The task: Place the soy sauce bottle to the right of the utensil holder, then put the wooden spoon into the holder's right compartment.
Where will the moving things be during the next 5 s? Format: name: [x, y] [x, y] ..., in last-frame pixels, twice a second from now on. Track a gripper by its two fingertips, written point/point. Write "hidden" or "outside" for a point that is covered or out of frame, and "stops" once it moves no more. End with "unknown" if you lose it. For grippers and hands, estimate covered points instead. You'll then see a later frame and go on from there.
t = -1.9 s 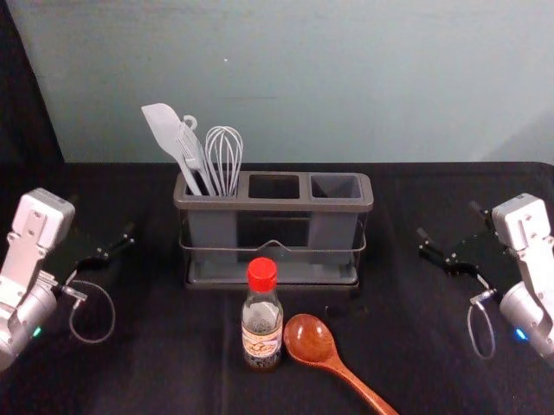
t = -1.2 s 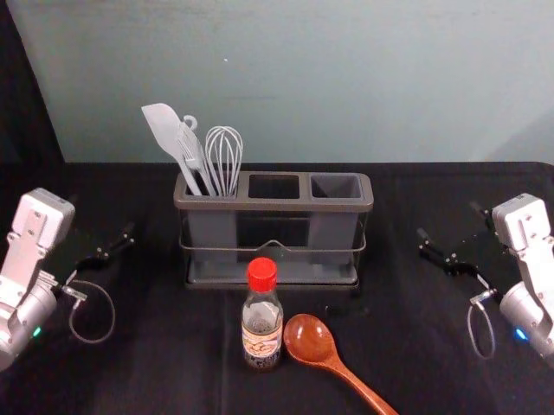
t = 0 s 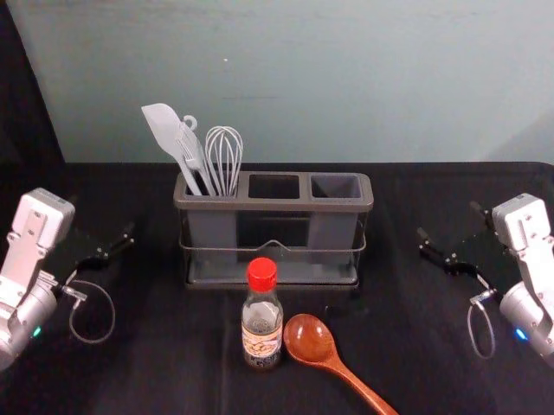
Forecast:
robot's right gripper: [420, 232]/[469, 206] [423, 231]/[472, 204] [444, 229]/[498, 199] [455, 276]/[500, 236] [380, 345]/[406, 285] [306, 353]/[327, 288] [275, 322]/[297, 266] [249, 309]/[272, 254] [242, 304]/[266, 250] [242, 301]/[265, 252] [248, 288]/[259, 263]

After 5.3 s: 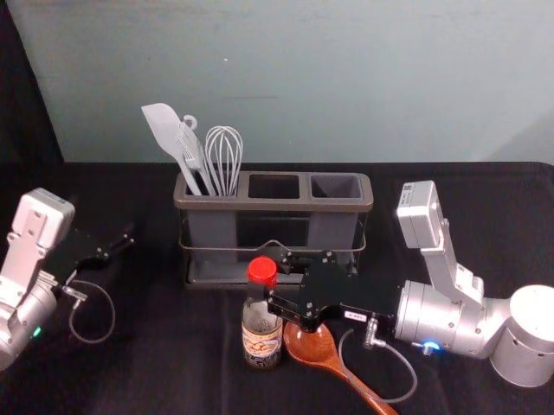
soy sauce bottle with red cap: [261, 317] [278, 294] [363, 282] [429, 272] [431, 247] [416, 229] [403, 220] [397, 222] [396, 228] stops
robot's right gripper: [249, 286]/[259, 265] [269, 264]/[280, 241] [364, 252]/[377, 230] [446, 240]/[461, 223] [435, 214]/[450, 200] [411, 187]/[426, 175] [403, 185]/[417, 173] [396, 188]/[410, 176] [395, 193]/[409, 182] [392, 195]/[412, 179] [385, 202]/[421, 173]

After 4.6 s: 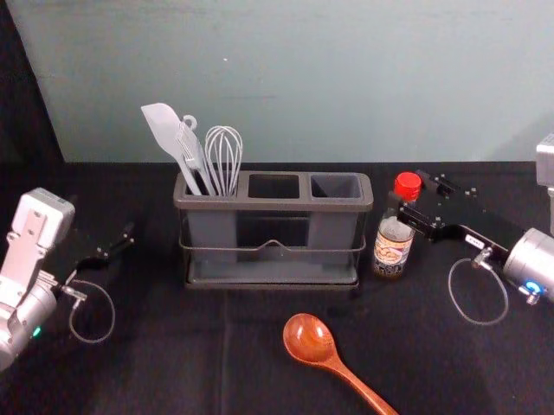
robot's right gripper: [390, 196]/[414, 177] [386, 201]/[424, 171] [403, 174]/[446, 137] [365, 245]/[399, 192] [316, 353]/[344, 303] [305, 366]/[334, 319] [292, 359]/[321, 316] [286, 357]/[314, 314] [285, 361]/[313, 316] [286, 361]/[314, 316] [287, 357]/[311, 319]

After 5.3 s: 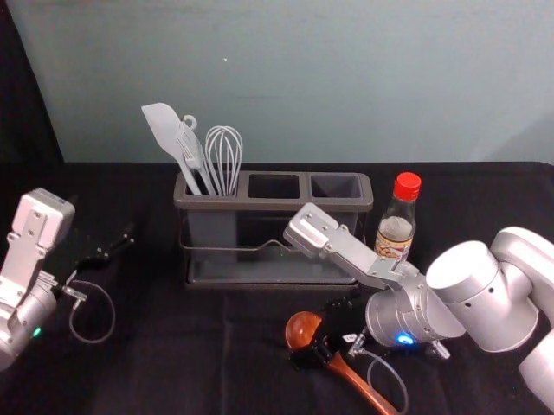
wooden spoon: [334, 361] [335, 353] [340, 297] [344, 241] [350, 174] [346, 110] [331, 91] [322, 95] [330, 107] [339, 126] [344, 151]
robot's right gripper: [287, 357]/[311, 319] [287, 348]/[312, 310] [278, 306]/[306, 267] [288, 221]/[325, 180] [307, 134]/[351, 96] [306, 64]/[352, 31] [283, 44]/[327, 13] [279, 55]/[321, 24] [291, 69]/[331, 36] [307, 91]/[347, 54] [314, 117]/[352, 83]

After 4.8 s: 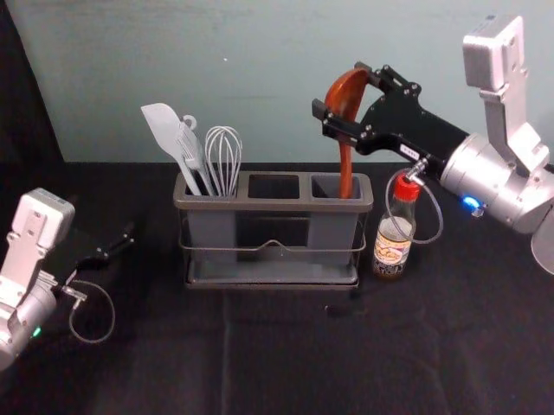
wooden spoon: [345, 140] [341, 167] [339, 180] [336, 188] [330, 190] [319, 182] stops
robot's right gripper: [315, 105]/[354, 70] [311, 134]/[349, 102] [310, 153]/[346, 121] [309, 161]/[345, 130] [308, 162]/[347, 128] [307, 163]/[350, 126] [325, 151]/[374, 114] [373, 182]/[434, 151] [397, 233]/[458, 211] [384, 266]/[439, 246] [380, 270]/[434, 249]

